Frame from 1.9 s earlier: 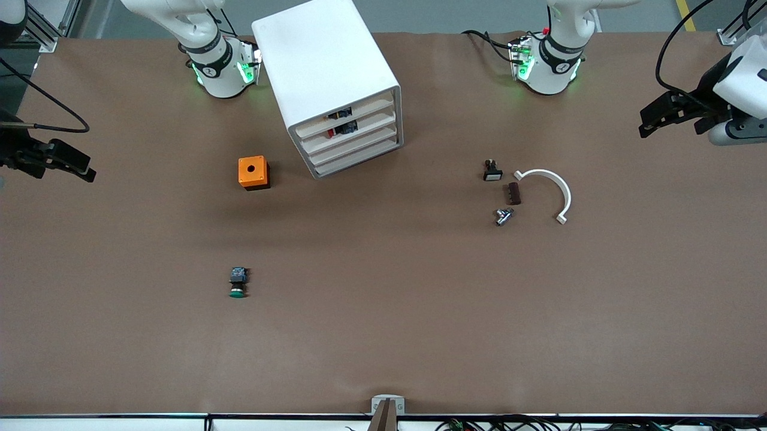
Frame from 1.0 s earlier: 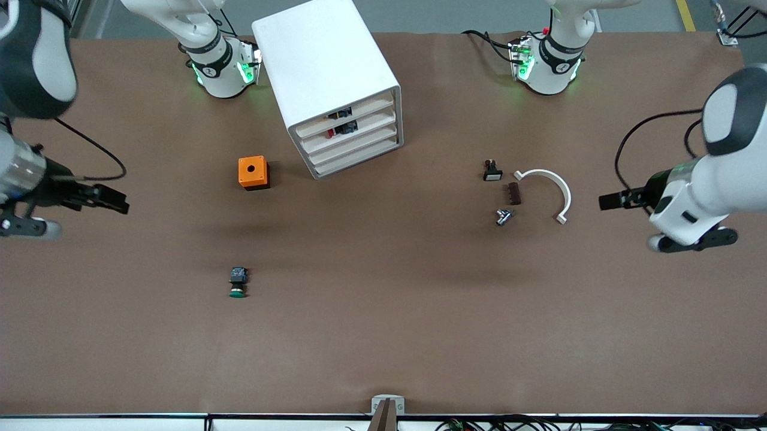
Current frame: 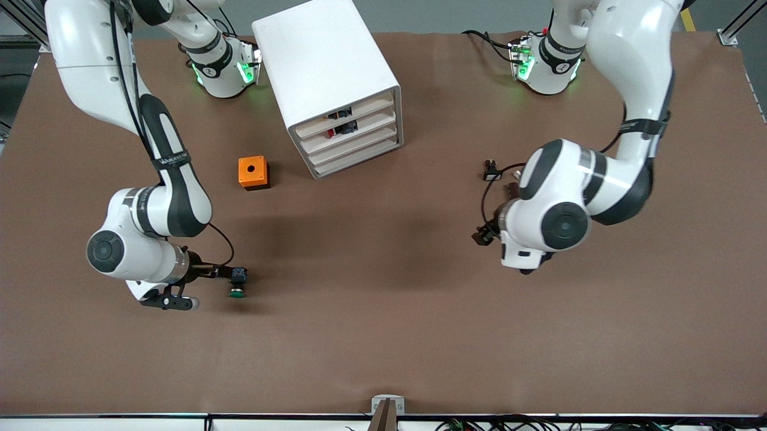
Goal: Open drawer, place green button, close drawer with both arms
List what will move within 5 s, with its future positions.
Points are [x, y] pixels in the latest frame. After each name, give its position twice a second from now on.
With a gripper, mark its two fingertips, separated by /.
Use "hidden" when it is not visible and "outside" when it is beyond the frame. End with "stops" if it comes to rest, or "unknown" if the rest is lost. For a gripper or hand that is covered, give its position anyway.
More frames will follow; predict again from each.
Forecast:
green push button: [238, 281] [238, 281] [235, 281] [230, 281] [226, 268] [229, 233] [254, 203] [294, 194] [333, 184] [361, 181] [366, 185]
white drawer: [345, 133] [345, 133] [345, 133] [345, 133] [345, 133] [345, 133] [347, 137] [354, 149] [360, 160] [363, 166] [363, 166]
robot's left gripper: [478, 229]/[506, 205] [432, 221]/[446, 190] [401, 205]/[406, 174] [388, 174]/[384, 150] [376, 152]/[372, 138] [370, 141]/[367, 133] [370, 142]/[370, 139] [386, 176]/[385, 172] [396, 196]/[395, 185] [434, 239]/[433, 211] [493, 260]/[490, 228]
robot's right gripper: [197, 271]/[228, 274] [216, 272]/[245, 275] [226, 273]/[242, 275] [228, 269]/[241, 271] [221, 258]/[235, 263] [227, 220]/[241, 229] [250, 183]/[263, 195] [299, 170]/[307, 184] [350, 164]/[356, 178] [370, 167]/[374, 181] [369, 168]/[376, 193]

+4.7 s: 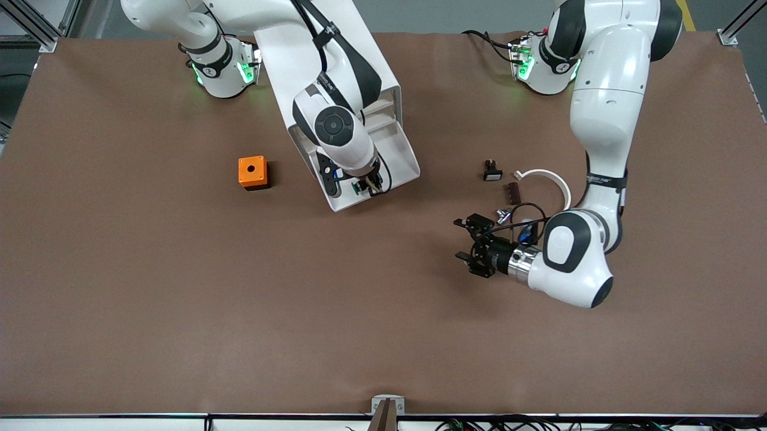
green push button: [366, 184] [367, 186] [367, 186] [367, 186] [367, 186] [367, 186] [367, 186] hidden hidden [346, 145] [346, 145]
white drawer: [363, 166] [363, 166] [363, 166] [363, 166] [363, 166] [363, 166] [363, 166] [349, 140] [345, 133] stops
robot's left gripper: [457, 252]/[455, 222] [503, 263]/[505, 227] [514, 260]/[528, 224] [473, 259]/[496, 231] [433, 251]/[461, 233] [391, 229]/[420, 217] [365, 205]/[395, 195] [347, 177]/[376, 168] [338, 163]/[367, 154] [358, 197]/[387, 186] [441, 262]/[474, 246]
robot's right gripper: [373, 171]/[377, 186] [358, 172]/[368, 203] [284, 198]/[305, 228] [185, 213]/[216, 234] [86, 199]/[127, 209] [48, 168]/[95, 173] [42, 159]/[90, 163] [43, 159]/[92, 163] [43, 163]/[91, 166] [41, 163]/[90, 167] [33, 163]/[83, 166]

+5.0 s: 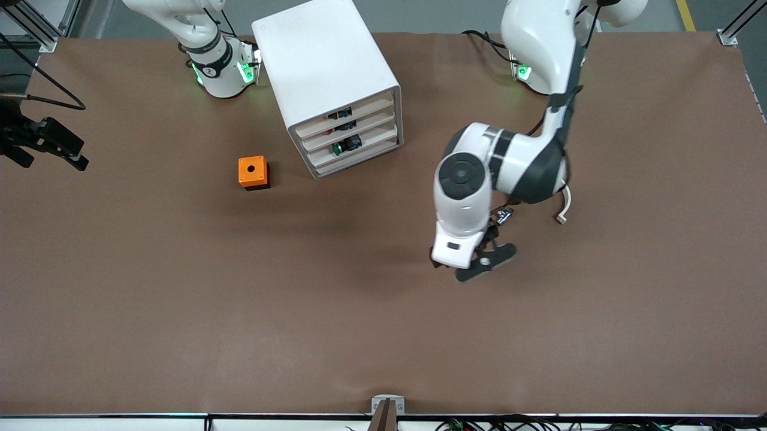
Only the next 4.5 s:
robot's left gripper: [445, 263]/[478, 246] [577, 247]/[623, 232] [655, 193]/[704, 181] [661, 178]/[709, 168] [655, 160]/[704, 151] [652, 152]/[700, 143] [653, 153]/[701, 144] [629, 152]/[678, 145] [631, 147]/[679, 140] [638, 146]/[687, 140]
robot's right gripper: [33, 163]/[84, 166] [38, 166]/[88, 170] [47, 166]/[95, 169] [50, 166]/[98, 169] [50, 166]/[99, 169] [50, 167]/[99, 169] [47, 168]/[97, 171] [54, 170]/[105, 171] [52, 170]/[102, 172] [57, 176]/[106, 178]

